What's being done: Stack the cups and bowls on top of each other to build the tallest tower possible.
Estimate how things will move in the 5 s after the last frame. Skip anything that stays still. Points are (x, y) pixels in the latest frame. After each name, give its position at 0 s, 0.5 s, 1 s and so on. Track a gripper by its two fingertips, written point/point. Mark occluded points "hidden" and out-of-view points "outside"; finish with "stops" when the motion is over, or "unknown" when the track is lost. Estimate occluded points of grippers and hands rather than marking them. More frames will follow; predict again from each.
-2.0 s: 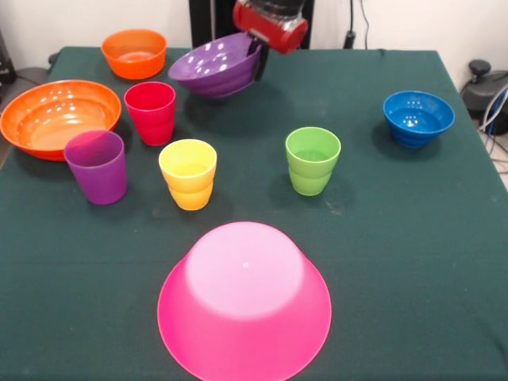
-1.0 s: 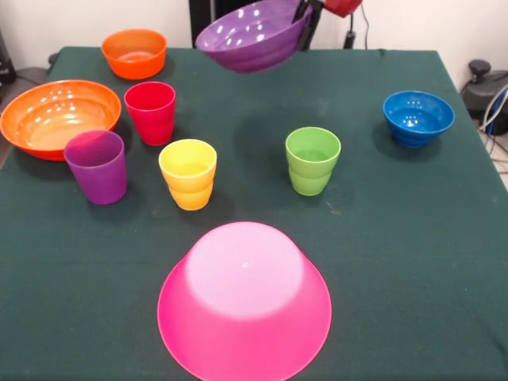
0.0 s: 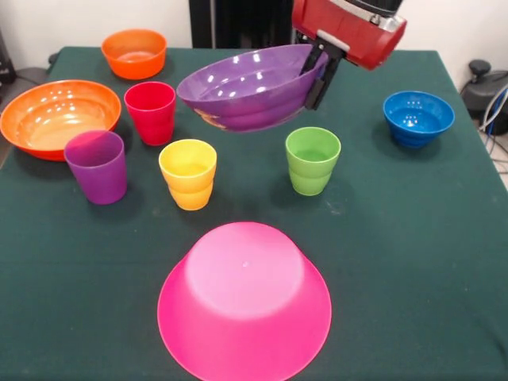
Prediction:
purple bowl: (252, 87) (259, 133) (269, 200) (261, 225) (244, 226) (236, 227) (247, 249) (266, 271) (271, 277) (267, 275) (264, 272)
gripper: (307, 106)/(307, 106) (322, 159)/(322, 159) (338, 230)/(338, 230) (330, 259)/(330, 259) (308, 257)/(308, 257) (296, 259)/(296, 259) (312, 284)/(312, 284) (342, 305)/(342, 305) (344, 305)/(344, 305) (336, 304)/(336, 304) (335, 299)/(335, 299)

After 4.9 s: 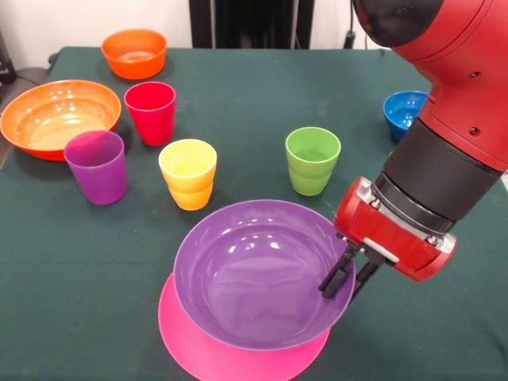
purple bowl: (264, 274) (261, 266) (256, 258) (256, 258) (256, 257) (255, 255) (255, 255) (256, 255) (256, 256) (252, 252) (246, 246)
gripper: (336, 301)/(336, 301) (331, 291)/(331, 291) (326, 284)/(326, 284) (326, 284)/(326, 284) (325, 283)/(325, 283) (323, 281)/(323, 281) (330, 285)/(315, 275) (337, 292)/(305, 269) (336, 288)/(303, 265) (327, 272)/(294, 247) (328, 259)/(295, 234)

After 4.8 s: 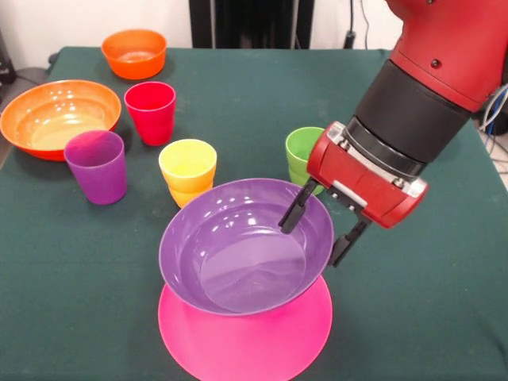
gripper: (326, 262)/(293, 237) (329, 254)/(296, 229) (331, 238)/(299, 214) (342, 231)/(309, 207) (356, 230)/(323, 207) (355, 225)/(322, 202) (348, 184)/(316, 161) (341, 160)/(309, 139) (318, 163)/(287, 143) (282, 153)/(255, 134) (263, 141)/(237, 122)

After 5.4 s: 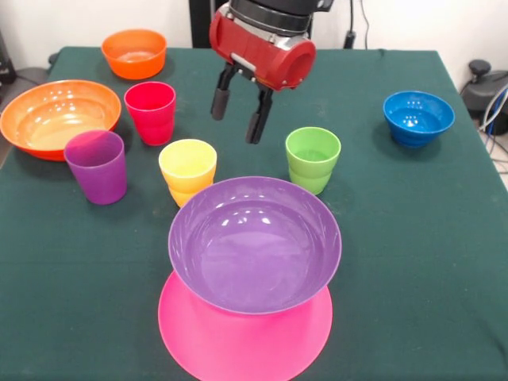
gripper: (245, 139)/(219, 121) (226, 142)/(201, 124) (211, 148)/(187, 131) (188, 153)/(166, 135) (166, 155)/(145, 138) (171, 153)/(151, 137) (180, 157)/(159, 142) (186, 160)/(165, 145) (200, 158)/(178, 143) (257, 146)/(230, 133) (312, 131)/(283, 120)

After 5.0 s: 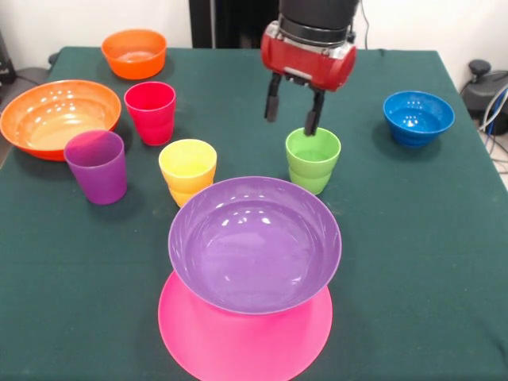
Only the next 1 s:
gripper: (300, 135)/(272, 124) (313, 126)/(286, 115) (307, 117)/(280, 106)

